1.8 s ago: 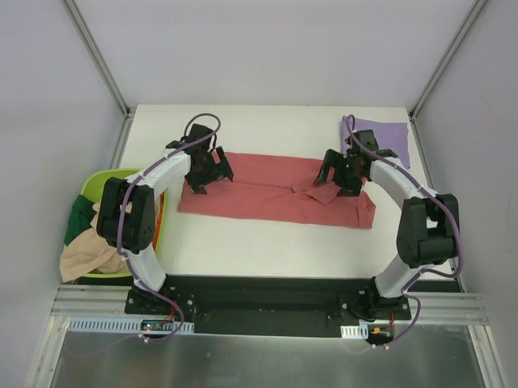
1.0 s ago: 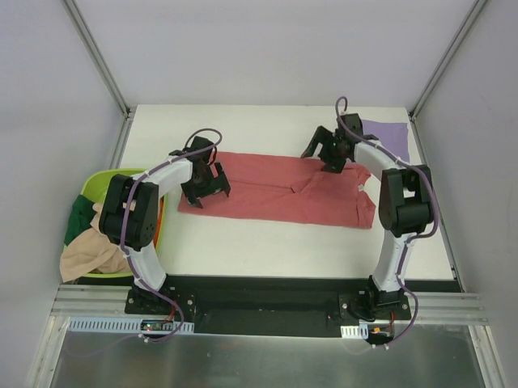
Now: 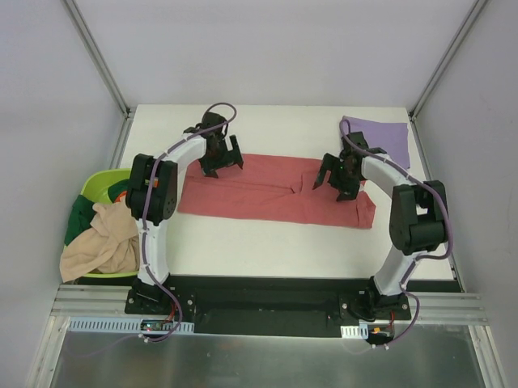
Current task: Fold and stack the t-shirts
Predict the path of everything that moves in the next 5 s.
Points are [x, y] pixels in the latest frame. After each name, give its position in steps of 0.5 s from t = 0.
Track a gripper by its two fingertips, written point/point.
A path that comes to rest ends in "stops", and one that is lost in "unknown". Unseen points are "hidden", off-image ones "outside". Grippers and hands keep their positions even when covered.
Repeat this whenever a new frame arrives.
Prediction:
red t-shirt: [278, 189] [264, 206] [249, 209] [249, 202] [248, 200] [251, 199] [266, 188] [272, 184] [272, 184] [273, 190] [274, 195]
robot's left gripper: [218, 176]/[241, 168] [202, 214]/[227, 204] [210, 235]/[235, 223] [253, 226]/[279, 219] [216, 214]/[243, 206] [217, 230]/[242, 222] [252, 224]/[276, 216] [222, 228]/[245, 219] [214, 250]/[229, 243] [223, 248]/[228, 245] [221, 254]/[222, 254]
robot's right gripper: [314, 188]/[337, 198] [303, 191]/[325, 199] [277, 163]/[298, 168] [264, 129]/[282, 136] [273, 158]/[296, 161] [263, 180]/[285, 183] [278, 153]/[298, 159] [283, 190]/[303, 177] [286, 265]/[298, 246] [290, 262]/[297, 252] [289, 267]/[289, 267]

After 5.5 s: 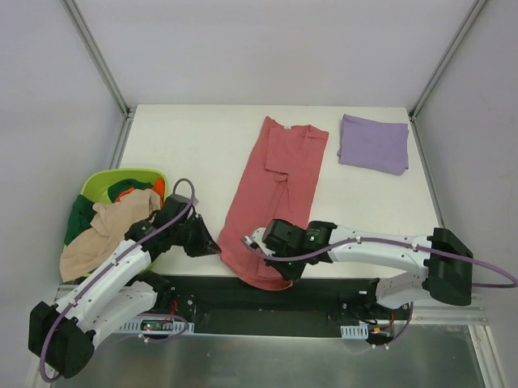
red t-shirt: [275, 200] [276, 192] [277, 183] [278, 175] [279, 173] [279, 173] [279, 173] [279, 173] [279, 173] [278, 173] [282, 167]
robot's left gripper: [219, 250]/[220, 249] [228, 229]/[229, 229] [241, 186]/[242, 186] [245, 166]/[245, 166] [246, 164]/[247, 163] [237, 165]/[258, 155] [243, 192]/[265, 182] [240, 207]/[261, 195] [237, 205]/[259, 194] [233, 210]/[255, 200] [232, 213]/[254, 203]
robot's right gripper: [286, 278]/[286, 278] [291, 273]/[291, 273] [300, 222]/[300, 222] [307, 190]/[307, 190] [310, 181]/[311, 181] [302, 175]/[319, 161] [290, 195]/[303, 176] [297, 171]/[314, 156] [301, 158]/[323, 147] [263, 175]/[278, 158] [278, 152]/[297, 139]

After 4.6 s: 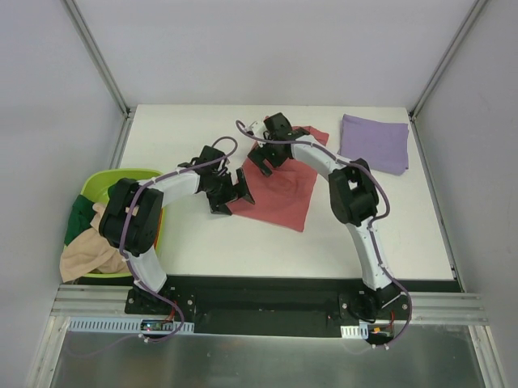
red t-shirt: [278, 173] [282, 166] [282, 166] [283, 166] [283, 166] [281, 172] [266, 201] [260, 215] [265, 210] [269, 205] [272, 203]
robot's left gripper: [232, 212]/[254, 202] [231, 212]/[253, 202] [221, 195]/[240, 185] [227, 196]/[233, 192] [230, 192]/[231, 192] [227, 191]/[228, 190] [202, 202]/[203, 201] [192, 198]/[192, 197] [225, 164]/[225, 164] [259, 156]/[260, 156] [258, 161]/[278, 157]
robot's right gripper: [265, 172]/[280, 156] [285, 154]/[305, 142] [285, 194]/[305, 178] [284, 228]/[302, 211] [281, 227]/[294, 210] [291, 220]/[292, 218] [265, 243]/[265, 243] [260, 252]/[260, 252] [286, 230]/[286, 230] [306, 223]/[306, 223] [310, 222]/[327, 222]

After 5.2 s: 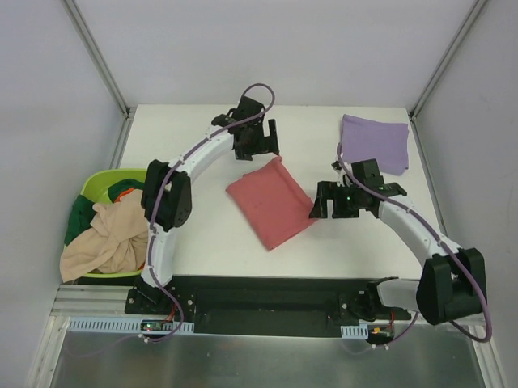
red t-shirt: [273, 203] [273, 204] [275, 208] [276, 208] [276, 208] [275, 207] [273, 206] [276, 194] [309, 161] [342, 132] [356, 120]
robot's left gripper: [253, 158]/[279, 153] [245, 190]/[269, 185] [242, 219]/[267, 211] [250, 201]/[276, 196] [243, 190]/[267, 183] [240, 191]/[264, 184] [231, 183]/[256, 176] [193, 203]/[219, 193] [181, 205]/[207, 194] [177, 203]/[204, 191] [174, 202]/[201, 190]
robot's right gripper: [310, 216]/[331, 216] [283, 212]/[302, 212] [281, 193]/[302, 191] [307, 168]/[333, 166] [304, 207]/[326, 215] [293, 215]/[312, 221] [299, 217]/[306, 218] [307, 190]/[307, 190] [340, 143]/[340, 143] [361, 114]/[361, 114] [366, 103]/[366, 103]

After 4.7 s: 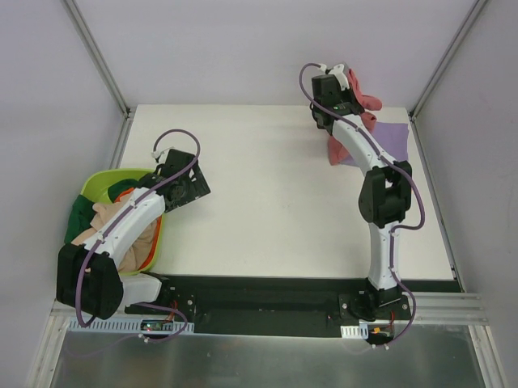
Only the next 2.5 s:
red t-shirt: [353, 122] [359, 119] [367, 120] [376, 134] [380, 137] [380, 137]
robot's left gripper: [176, 203]/[203, 192] [174, 201]/[201, 189] [175, 201]/[202, 189] [175, 201]/[202, 189] [178, 193]/[206, 181] [172, 201]/[199, 189]
robot's right gripper: [363, 109]/[363, 109] [370, 97]/[370, 97] [388, 108]/[388, 108] [398, 133]/[418, 135] [391, 134]/[419, 138] [354, 186]/[379, 195]

